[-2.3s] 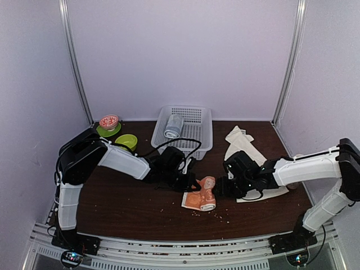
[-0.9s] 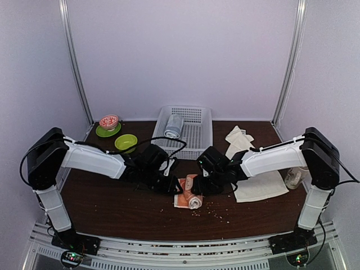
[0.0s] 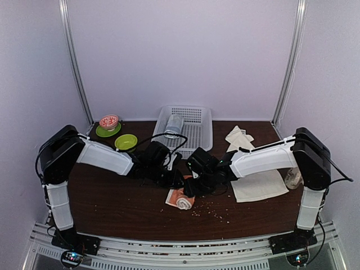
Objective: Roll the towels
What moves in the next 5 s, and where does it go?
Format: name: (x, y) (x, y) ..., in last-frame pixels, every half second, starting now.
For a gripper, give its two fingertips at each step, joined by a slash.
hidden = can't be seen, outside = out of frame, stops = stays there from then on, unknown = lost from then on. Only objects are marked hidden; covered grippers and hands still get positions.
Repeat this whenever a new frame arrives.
orange patterned towel: (182, 194) (182, 194) (182, 194) (183, 192) (184, 192) (185, 193) (198, 203) (192, 214) (189, 212) (189, 209) (189, 207)
robot's left gripper: (182, 185)/(187, 185) (186, 184)/(189, 184) (185, 185)/(188, 184) (184, 185)/(187, 184) (182, 186)/(185, 185) (177, 187)/(180, 186) (168, 188)/(172, 188) (169, 188)/(173, 188) (168, 190)/(172, 191) (183, 196)/(185, 196) (186, 196)/(188, 196)
robot's right gripper: (184, 193)/(196, 191) (187, 194)/(201, 191) (185, 205)/(198, 200) (193, 195)/(206, 193) (189, 191)/(200, 195) (187, 191)/(189, 192) (205, 203)/(207, 203) (190, 215)/(191, 214) (193, 210)/(195, 209) (193, 206)/(194, 205) (190, 207)/(197, 204)

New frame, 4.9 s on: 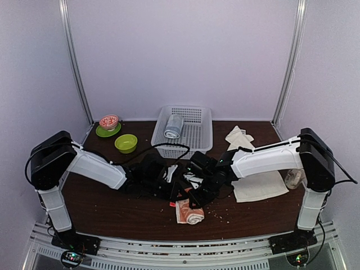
orange patterned towel: (189, 208) (189, 205) (189, 204) (189, 204) (188, 203) (189, 202) (192, 194) (191, 155) (190, 115) (191, 118) (193, 121)
white plastic basket: (183, 133) (183, 133) (183, 133) (183, 133) (183, 133) (183, 133) (183, 133) (183, 133) (183, 133) (185, 136) (187, 139)
robot's left gripper: (185, 196)/(188, 197) (187, 194)/(189, 194) (187, 194)/(188, 194) (186, 193)/(187, 193) (185, 193)/(187, 193) (185, 194)/(186, 193) (170, 177)/(174, 177) (148, 143)/(159, 140) (150, 139)/(163, 136) (153, 142)/(162, 141) (156, 144)/(158, 143)
robot's right gripper: (191, 207)/(196, 204) (191, 208)/(206, 204) (185, 217)/(201, 211) (193, 200)/(209, 201) (183, 200)/(196, 204) (186, 206)/(189, 206) (192, 194)/(195, 194) (198, 117)/(201, 117) (190, 115)/(192, 116) stops

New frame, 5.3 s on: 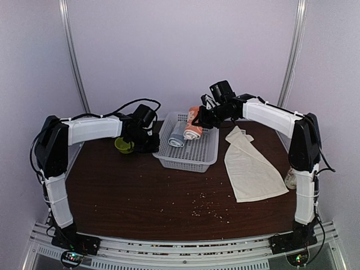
orange patterned towel: (194, 123) (201, 138) (201, 144) (198, 145) (198, 146) (200, 148) (204, 149) (205, 149) (204, 149) (201, 148) (200, 148)
rolled light blue towel: (179, 134) (184, 145) stops
white plastic basket: (188, 142) (194, 153) (195, 154) (195, 154) (195, 154) (195, 154) (196, 154) (196, 154) stops
robot's left gripper: (156, 152)/(158, 151) (158, 165)/(161, 165) (160, 167)/(163, 166) (160, 167)/(163, 167) (161, 167)/(163, 167) (161, 167)/(163, 167) (161, 167)/(164, 166) (162, 167)/(164, 166) stops
robot's right gripper: (194, 123)/(196, 124) (202, 141)/(204, 142) (201, 147)/(204, 148) (199, 144)/(201, 145) (198, 146)/(200, 146) (198, 147)/(210, 150) (202, 139)/(216, 143) (205, 140)/(216, 143) (204, 143)/(212, 145) (198, 142)/(204, 145) (193, 140)/(201, 145)

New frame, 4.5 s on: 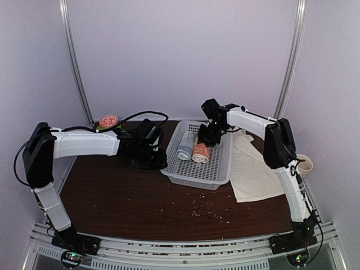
orange patterned towel: (201, 148) (200, 148) (202, 149) (205, 150) (207, 150) (200, 146) (193, 137) (187, 130) stops
rolled light blue towel: (186, 145) (185, 145) (186, 146) (189, 146) (190, 146) (184, 143) (177, 135) (171, 129) stops
white plastic basket: (199, 155) (199, 155) (200, 155) (202, 156) (202, 157) (196, 152) (191, 142) (186, 136) stops
robot's left gripper: (164, 167)/(167, 167) (165, 167)/(167, 167) (165, 167)/(168, 167) (166, 167)/(169, 167) (166, 168)/(169, 168) (161, 164)/(163, 164) (159, 154)/(162, 154) (156, 148)/(158, 148) (148, 149)/(159, 145) (152, 120)/(161, 117) (145, 143)/(153, 141)
robot's right gripper: (199, 143)/(205, 146) (193, 140)/(201, 144) (197, 142)/(208, 146) (199, 136)/(212, 141) (204, 120)/(218, 125) (223, 127)/(236, 131) (203, 128)/(213, 131) (196, 117)/(206, 122) (210, 113)/(221, 118) (227, 131)/(239, 134) (237, 184)/(249, 185)

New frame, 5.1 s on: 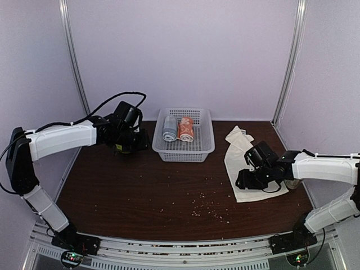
cream white towel: (251, 169) (251, 169) (251, 169) (230, 182) (206, 196) (206, 196) (206, 196) (199, 195) (177, 184) (161, 170) (156, 202)
robot's left gripper: (145, 146)/(151, 145) (166, 173)/(166, 173) (170, 170)/(170, 170) (153, 177)/(153, 177) (125, 181)/(134, 180) (154, 196)/(164, 198) (158, 207)/(168, 210) (162, 206)/(162, 206) (141, 166)/(141, 167) (176, 152)/(176, 152) (134, 184)/(134, 185)
robot's right gripper: (236, 184)/(248, 184) (237, 190)/(249, 190) (235, 204)/(249, 202) (221, 207)/(222, 207) (191, 195)/(205, 191) (231, 188)/(244, 186) (236, 180)/(249, 179) (240, 175)/(253, 174) (241, 166)/(253, 167) (261, 150)/(273, 153) (240, 171)/(251, 172)

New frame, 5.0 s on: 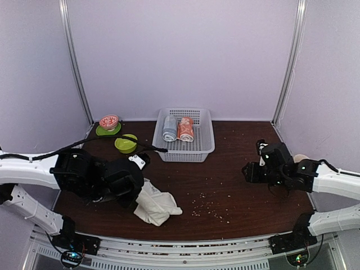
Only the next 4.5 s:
cream white towel: (154, 204) (189, 171) (187, 194) (171, 214) (172, 216) (171, 215) (177, 145) (190, 163) (196, 183) (198, 195)
robot's left gripper: (135, 186)/(135, 186) (200, 96)/(200, 96) (132, 154)/(132, 155) (122, 187)/(123, 187) (122, 187)/(122, 187) (117, 184)/(117, 184) (112, 134)/(113, 135) (122, 167)/(122, 167) (111, 170)/(111, 170) (136, 173)/(137, 173)
robot's right gripper: (243, 170)/(254, 170) (249, 139)/(261, 142) (253, 148)/(264, 151) (221, 192)/(232, 191) (215, 203)/(225, 201) (219, 200)/(220, 200) (249, 117)/(249, 117) (260, 157)/(260, 157) (279, 141)/(279, 141) (253, 158)/(254, 158)

